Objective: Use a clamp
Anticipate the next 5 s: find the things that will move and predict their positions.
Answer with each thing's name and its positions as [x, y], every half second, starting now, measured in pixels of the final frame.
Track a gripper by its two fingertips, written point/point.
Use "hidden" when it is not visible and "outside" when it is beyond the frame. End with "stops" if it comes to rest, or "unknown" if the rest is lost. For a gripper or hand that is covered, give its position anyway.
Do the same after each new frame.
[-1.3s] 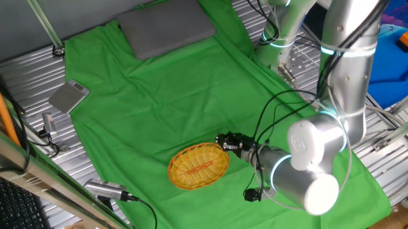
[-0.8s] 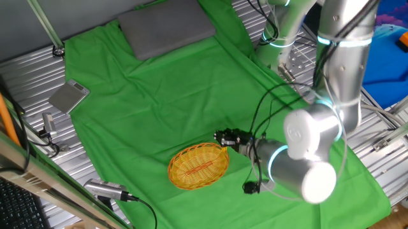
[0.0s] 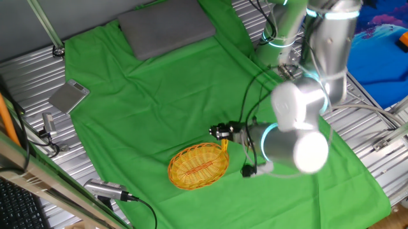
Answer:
gripper: [220, 125]/[211, 127] [218, 127]/[208, 130] [214, 129]/[206, 131] [209, 131]/[204, 132] [205, 134]/[200, 135] [202, 136]/[197, 138] [200, 136]/[194, 138] [198, 137]/[192, 139] [196, 139]/[191, 140] stops

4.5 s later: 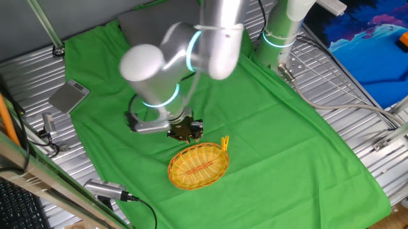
gripper: [196, 141]/[190, 141] [196, 141]/[190, 142] [196, 141]/[190, 141] [196, 141]/[191, 141] [196, 141]/[191, 141] [193, 140]/[193, 140] [187, 123]/[187, 123] [186, 114]/[186, 114] stops

